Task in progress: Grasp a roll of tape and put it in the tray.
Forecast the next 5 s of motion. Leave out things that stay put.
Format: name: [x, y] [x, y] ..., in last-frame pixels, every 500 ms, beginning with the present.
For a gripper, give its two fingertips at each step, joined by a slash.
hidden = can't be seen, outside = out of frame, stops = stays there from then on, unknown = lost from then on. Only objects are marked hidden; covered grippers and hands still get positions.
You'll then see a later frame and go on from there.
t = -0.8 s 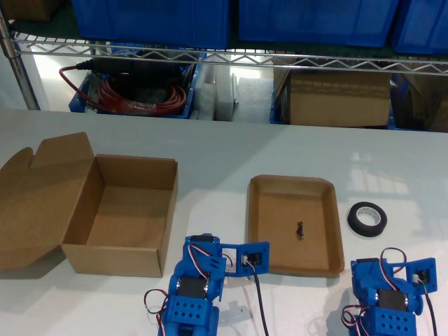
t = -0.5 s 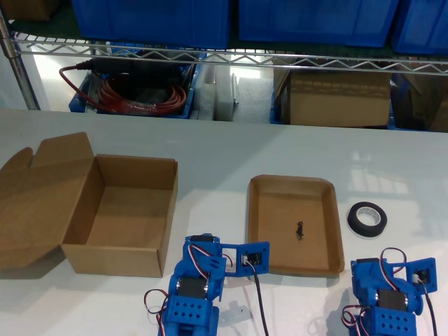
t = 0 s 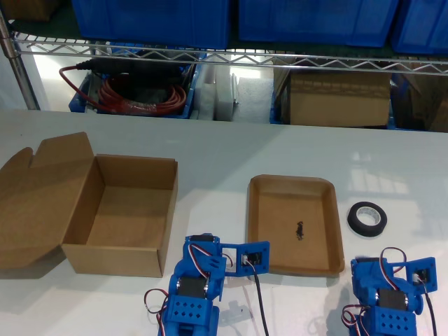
black tape roll: [367, 219] [367, 219] [367, 219] [367, 219] [361, 214] [324, 195] [292, 220] [289, 233] stops
right gripper: [366, 262]/[367, 267] [374, 244]/[379, 249] [373, 230]/[387, 236] [373, 220]/[392, 225] [369, 215]/[380, 218] [332, 195]/[343, 197] [301, 217]/[313, 217] [303, 225]/[323, 227] [331, 238]/[345, 244] [359, 252]/[368, 261] [371, 262]/[375, 271]

